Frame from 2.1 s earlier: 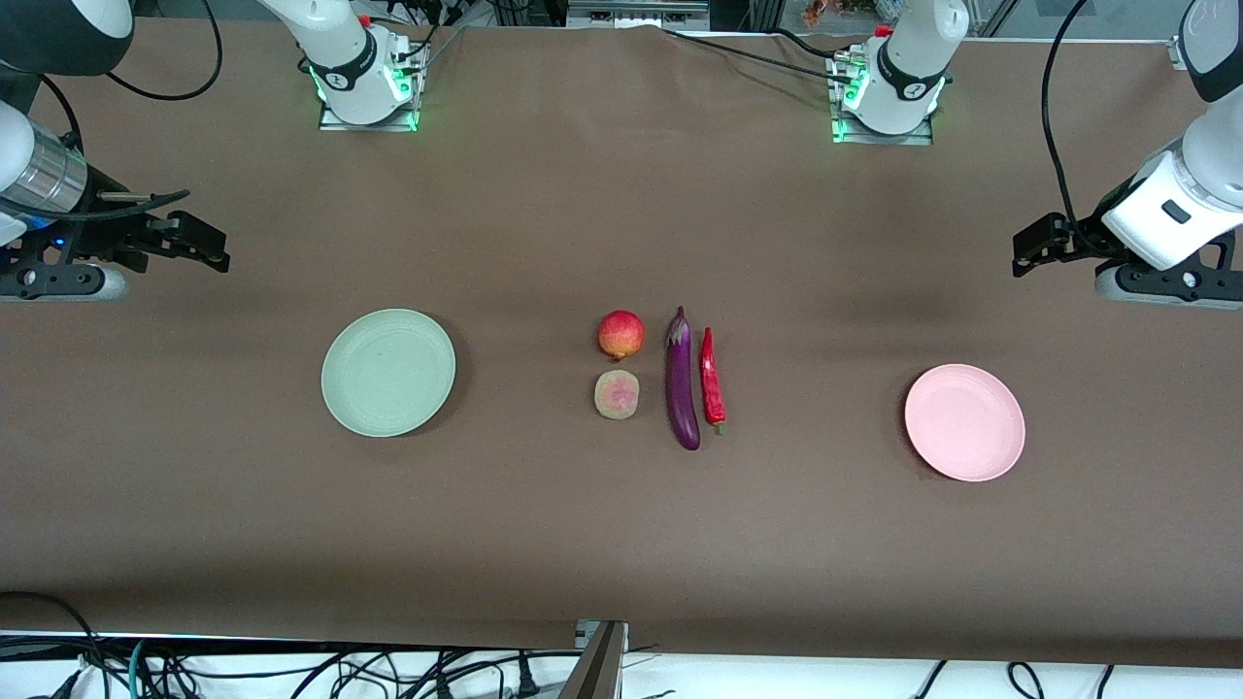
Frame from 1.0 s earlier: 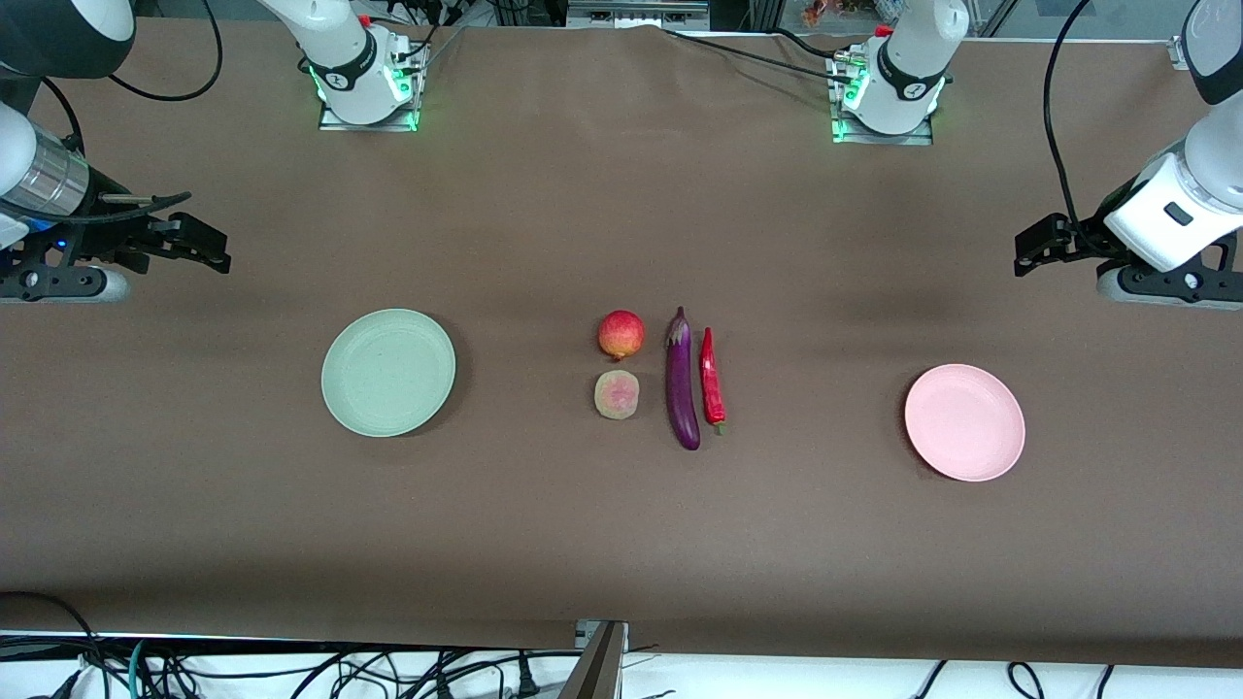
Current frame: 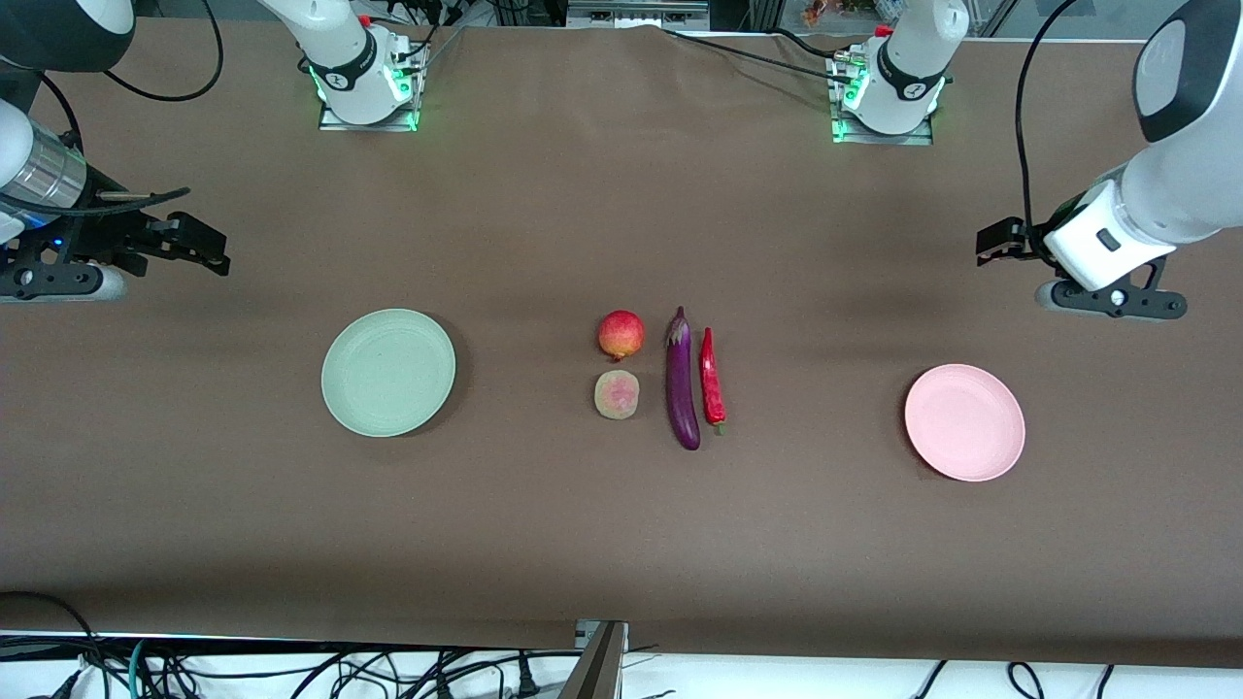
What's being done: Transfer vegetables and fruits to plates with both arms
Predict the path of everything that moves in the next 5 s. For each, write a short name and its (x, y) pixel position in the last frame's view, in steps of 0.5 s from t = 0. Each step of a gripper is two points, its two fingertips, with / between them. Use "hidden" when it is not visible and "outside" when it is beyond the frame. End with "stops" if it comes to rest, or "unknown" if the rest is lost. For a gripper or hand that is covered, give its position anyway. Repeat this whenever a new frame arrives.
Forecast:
red chili pepper: (711, 379) (711, 379) (711, 379) (711, 379) (711, 379) hidden (794, 386) (917, 395) (964, 403) (962, 414) (961, 415)
robot's left gripper: (981, 259)/(1052, 268) (891, 292)/(958, 298) (770, 374)/(827, 377) (705, 385)/(756, 391) (693, 384)/(741, 391) (707, 391)/(722, 393) (780, 399)/(796, 400) (941, 404)/(956, 408) (959, 409)/(975, 414) (945, 412)/(990, 427) (910, 410)/(966, 432)
robot's right gripper: (148, 269)/(223, 269) (149, 270)/(224, 269) (149, 270)/(224, 269) (149, 270)/(225, 269) (149, 270)/(225, 269) (149, 270)/(225, 269) (149, 272)/(226, 271) (185, 284)/(261, 278) (302, 327)/(366, 316) (422, 346)/(481, 341) (562, 363)/(616, 370)

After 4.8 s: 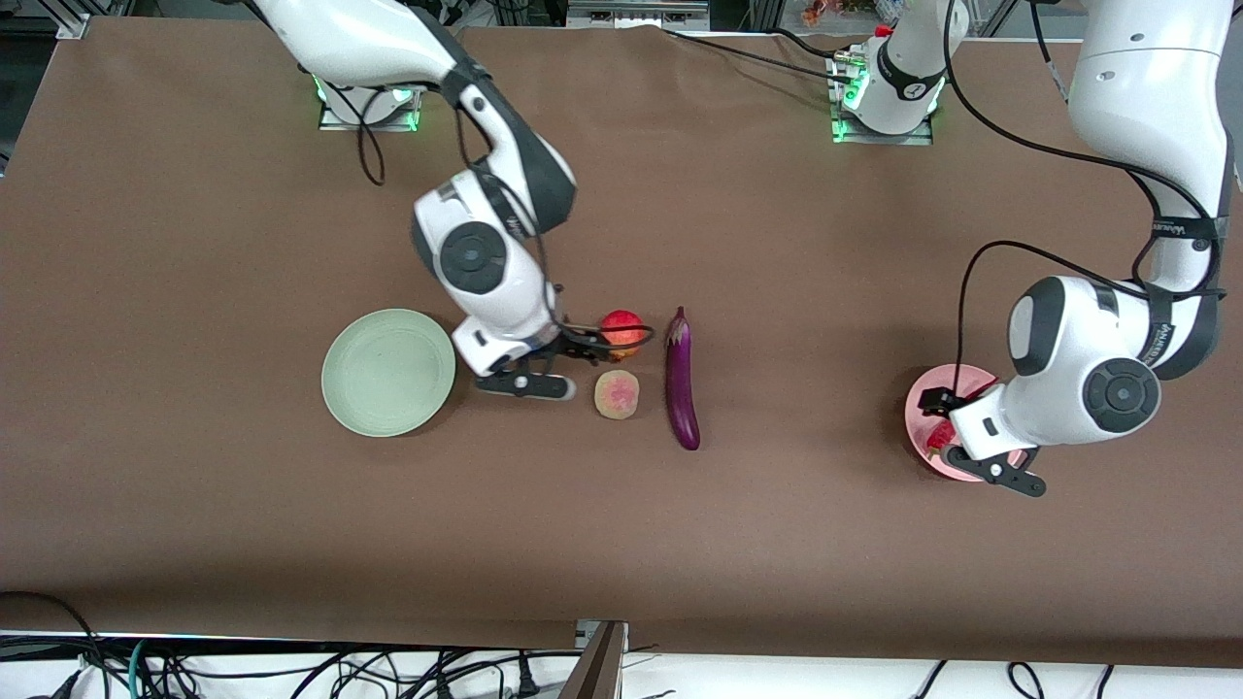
purple eggplant: (682, 381) (682, 381) (682, 381) (682, 381) (682, 381) (683, 381) (690, 382) (699, 384) (817, 392) (949, 394) (970, 397)
pale pink peach: (616, 394) (616, 394) (616, 394) (614, 397) (584, 406) (483, 410) (420, 402) (359, 394) (368, 391) stops
robot's left gripper: (927, 410)/(982, 431) (899, 409)/(954, 431) (899, 410)/(955, 432) (899, 410)/(955, 432) (896, 410)/(952, 431) (781, 386)/(834, 395) (667, 383)/(708, 385) (680, 391)/(700, 392) (794, 401)/(815, 401) (938, 402)/(959, 405) (959, 401)/(985, 405)
robot's right gripper: (538, 354)/(593, 360) (567, 385)/(620, 393) (588, 388)/(638, 394) (591, 391)/(639, 396) (576, 406)/(614, 410) (446, 406)/(489, 402) (320, 401)/(360, 391) (339, 395)/(378, 386) (370, 385)/(422, 383) (523, 329)/(575, 345) (595, 324)/(641, 341)

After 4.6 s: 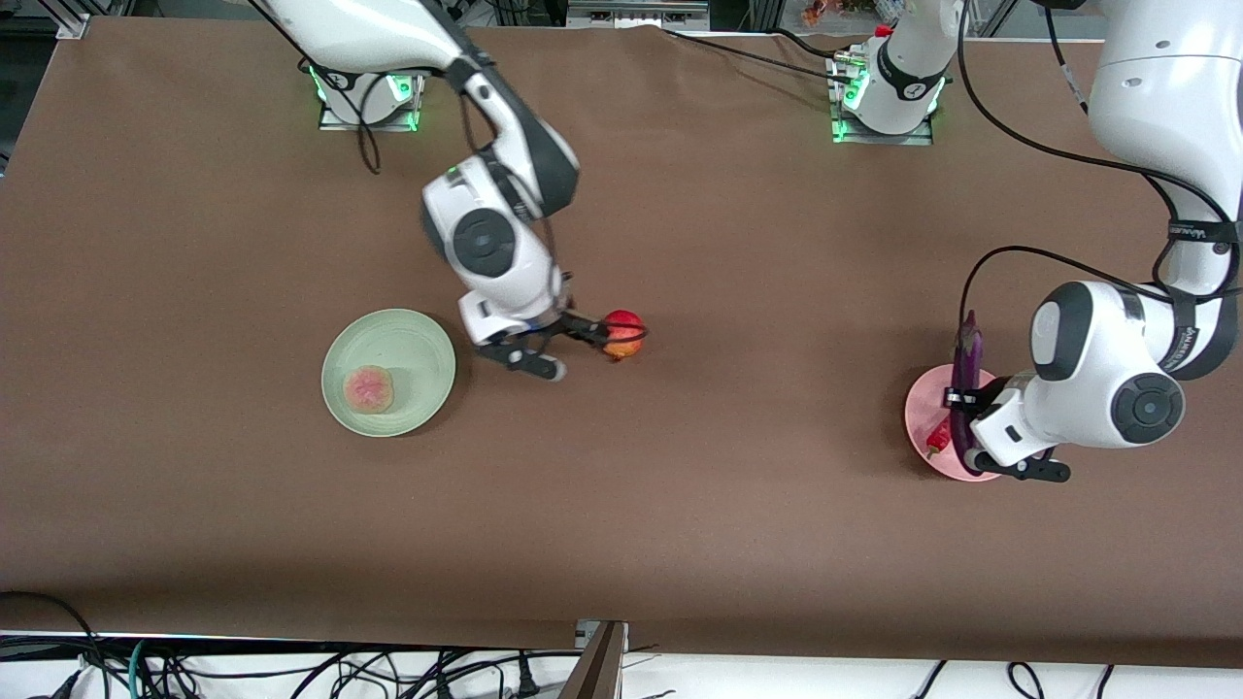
red pomegranate: (620, 334) (620, 338) (621, 341) (585, 355) (474, 378) (422, 380) stops
robot's left gripper: (946, 400)/(967, 403) (958, 402)/(988, 406) (951, 410)/(1005, 420) (959, 391)/(1023, 409) (1002, 318)/(1085, 327) (1019, 236)/(1101, 239) (1017, 243)/(1099, 247) stops
robot's right gripper: (544, 324)/(594, 341) (593, 326)/(640, 343) (605, 325)/(650, 341) (582, 345)/(621, 358) (437, 370)/(484, 371) (395, 378)/(439, 375) (386, 378)/(439, 376) (352, 354)/(412, 351) (273, 273)/(340, 272) (239, 252)/(308, 249) (237, 251)/(306, 247)

